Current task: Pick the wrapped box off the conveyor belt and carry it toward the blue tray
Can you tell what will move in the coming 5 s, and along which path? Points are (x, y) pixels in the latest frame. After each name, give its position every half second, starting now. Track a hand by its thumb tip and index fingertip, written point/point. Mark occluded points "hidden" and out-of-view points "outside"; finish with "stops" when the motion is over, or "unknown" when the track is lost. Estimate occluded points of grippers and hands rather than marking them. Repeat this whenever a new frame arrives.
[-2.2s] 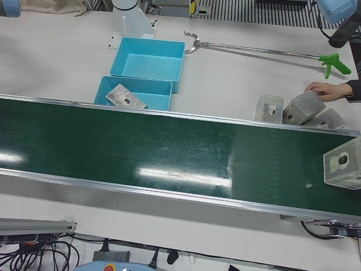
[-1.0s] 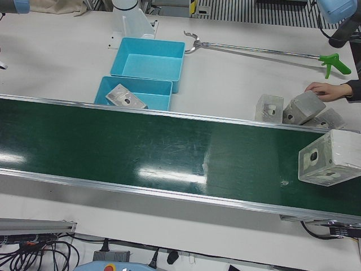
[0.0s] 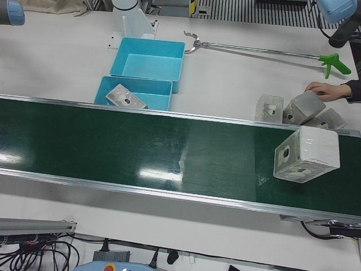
large wrapped white box: (306, 154) (294, 153) (283, 151) (271, 150) (258, 148) (246, 147) (234, 145) (223, 144) (211, 143) (199, 142) (190, 141)

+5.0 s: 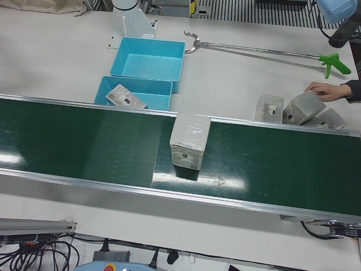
large wrapped white box: (190, 141) (177, 139) (163, 138) (152, 136) (142, 135) (127, 134) (116, 132) (106, 131) (95, 130) (86, 129) (78, 128)
human hand: (315, 98)/(305, 92) (315, 98)/(305, 92) (315, 98)/(305, 92) (315, 98)/(305, 92) (315, 98)/(305, 92) (315, 98)/(305, 92) outside outside outside outside (321, 102)/(312, 91)

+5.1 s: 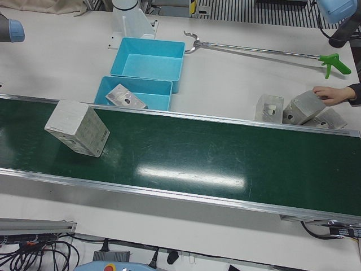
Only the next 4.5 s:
large wrapped white box: (77, 128) (64, 126) (52, 125) (41, 124) (33, 122) (25, 121) (16, 120) (13, 113) (30, 88) (46, 62)
black and white robot hand: outside outside outside (12, 93)/(1, 150) (15, 93)/(3, 149) (15, 95)/(4, 145) (13, 97)/(4, 139) (15, 93)/(6, 128) (30, 67)/(17, 98) (45, 41)/(28, 68)

